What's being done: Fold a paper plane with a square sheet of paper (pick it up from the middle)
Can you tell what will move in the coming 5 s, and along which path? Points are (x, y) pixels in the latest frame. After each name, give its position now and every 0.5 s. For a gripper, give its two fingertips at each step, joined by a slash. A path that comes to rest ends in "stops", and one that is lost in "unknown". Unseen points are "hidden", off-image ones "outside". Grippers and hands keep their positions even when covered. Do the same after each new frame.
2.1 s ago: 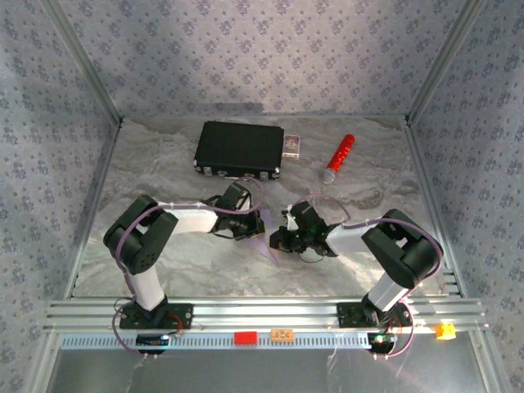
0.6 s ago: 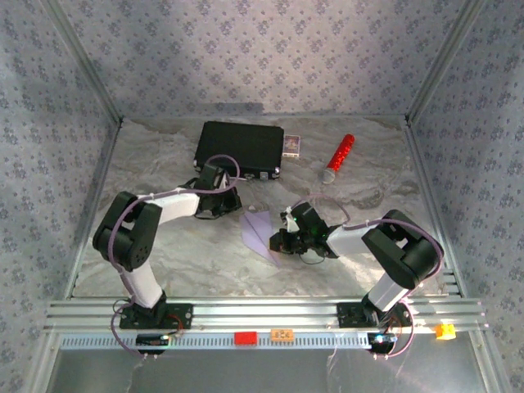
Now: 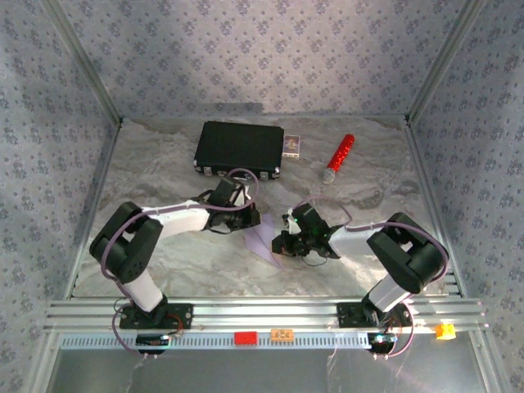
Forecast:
robot's left gripper: (259, 221)/(259, 221) (263, 220)/(263, 220) (260, 225)/(260, 225) (261, 224)/(261, 224) (261, 224)/(261, 224) (261, 224)/(261, 224) (261, 224)/(262, 224) (269, 226)/(270, 226) (266, 238)/(266, 238) (262, 228)/(263, 228) (263, 229)/(263, 229)
robot's right gripper: (272, 249)/(272, 249) (272, 250)/(272, 250) (271, 250)/(272, 250) (260, 240)/(260, 241) (271, 252)/(272, 252) (276, 249)/(277, 250) stops

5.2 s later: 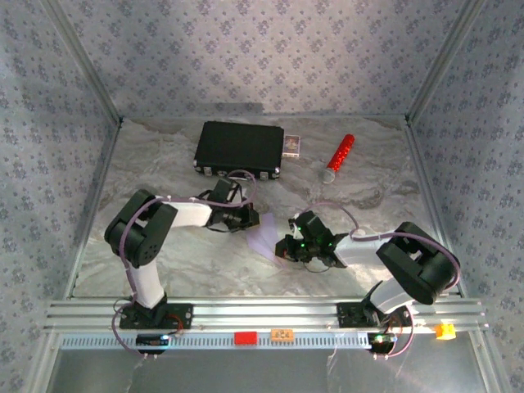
robot's left gripper: (259, 223)/(259, 223) (250, 214)/(251, 214) (255, 206)/(256, 206) (265, 230)/(265, 230) stops
robot's right gripper: (276, 252)/(276, 252) (276, 252)/(276, 252) (276, 252)/(276, 252) (276, 252)/(276, 252) (276, 252)/(276, 252) (288, 269)/(288, 269) (283, 258)/(284, 258) (283, 264)/(283, 264) (288, 263)/(292, 265) (285, 262)/(291, 265) (284, 263)/(290, 266)

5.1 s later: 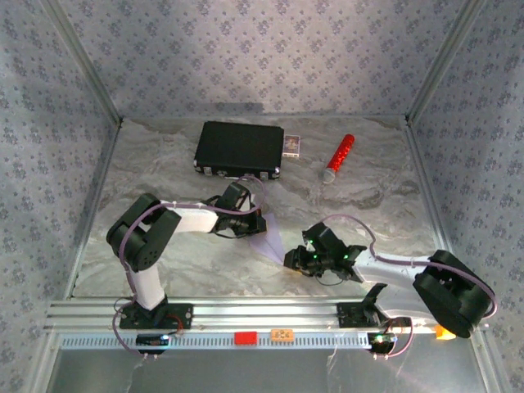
folded lilac paper: (266, 238) (265, 238) (265, 238) (264, 237) (264, 237) (269, 234) (276, 228) (282, 223) (304, 210) (322, 207) (329, 204)
robot's left gripper: (265, 230)/(265, 230) (264, 230)/(264, 230) (263, 229)/(263, 229) (263, 229)/(263, 229) (263, 230)/(263, 230) (263, 230)/(263, 230) (261, 229)/(264, 228) (257, 215)/(264, 212) (252, 212)/(260, 209) (246, 214)/(255, 211) (241, 213)/(250, 209)
robot's right gripper: (284, 264)/(290, 267) (283, 263)/(289, 266) (283, 264)/(290, 267) (281, 257)/(287, 261) (280, 251)/(285, 254) (280, 252)/(284, 254) (281, 252)/(281, 252) (294, 242)/(294, 242) (307, 236)/(307, 236) (322, 234)/(323, 234) (329, 233)/(329, 233)

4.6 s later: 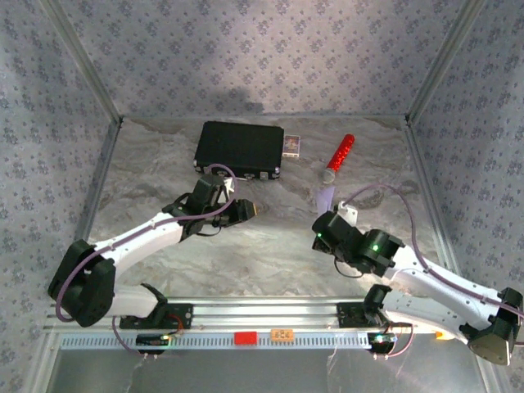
folded lilac paper: (325, 207) (330, 203) (329, 201) (320, 201) (314, 205) (303, 213) (282, 224) (279, 231) stops
robot's left gripper: (245, 215)/(254, 212) (236, 212)/(245, 208) (222, 207)/(232, 202) (217, 206)/(227, 200) (214, 208)/(224, 202) (213, 209)/(224, 202) (208, 210)/(218, 202) (211, 210)/(222, 203) (212, 212)/(223, 205) (210, 215)/(221, 207) (210, 216)/(221, 208)
robot's right gripper: (323, 235)/(324, 235) (329, 232)/(330, 232) (332, 233)/(333, 233) (328, 229)/(329, 229) (323, 231)/(324, 231) (314, 237)/(314, 236) (280, 251)/(283, 249) (273, 239)/(282, 237) (297, 234)/(302, 235) (295, 238)/(299, 239) (291, 235)/(294, 236)

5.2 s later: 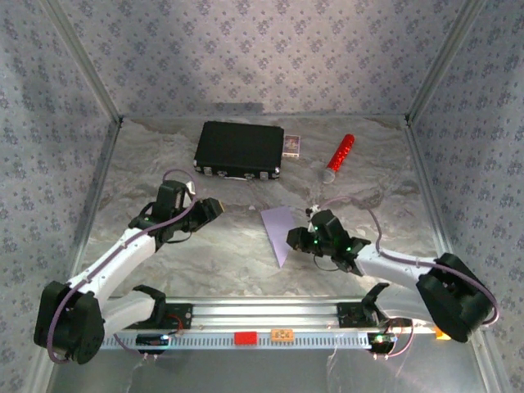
folded lilac paper: (279, 231) (279, 231) (281, 234) (282, 234) (283, 234) (285, 235) stops
robot's left gripper: (210, 217)/(221, 209) (213, 217)/(222, 210) (206, 218)/(216, 210) (213, 220)/(221, 213) (240, 227)/(244, 225) (255, 227)/(259, 226) (257, 223)/(262, 222) (258, 219)/(263, 217) (278, 228)/(281, 227) stops
robot's right gripper: (287, 236)/(289, 237) (278, 239)/(279, 239) (276, 242)/(277, 243) (283, 235)/(285, 237) (288, 232)/(290, 233) (282, 238)/(284, 239) (282, 241)/(284, 243) (304, 231)/(310, 236) (307, 240)/(311, 243) (301, 241)/(307, 245) (299, 241)/(307, 246)

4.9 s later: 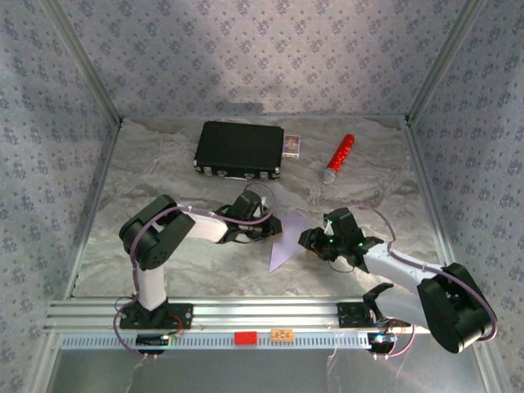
robot's left gripper: (280, 231)/(282, 230) (280, 231)/(281, 230) (280, 231)/(281, 230) (280, 231)/(281, 230) (280, 231)/(281, 230) (280, 231)/(281, 230) (280, 231)/(281, 230) (280, 231)/(280, 231) (276, 230)/(279, 228) (281, 238)/(282, 238) (275, 246)/(276, 246)
robot's right gripper: (299, 241)/(307, 247) (297, 238)/(306, 244) (300, 229)/(308, 235) (297, 230)/(304, 236) (293, 231)/(300, 236) (297, 231)/(305, 237) (293, 231)/(301, 237) (295, 228)/(303, 233) (298, 242)/(304, 246) (298, 243)/(304, 247) (292, 245)/(300, 250)

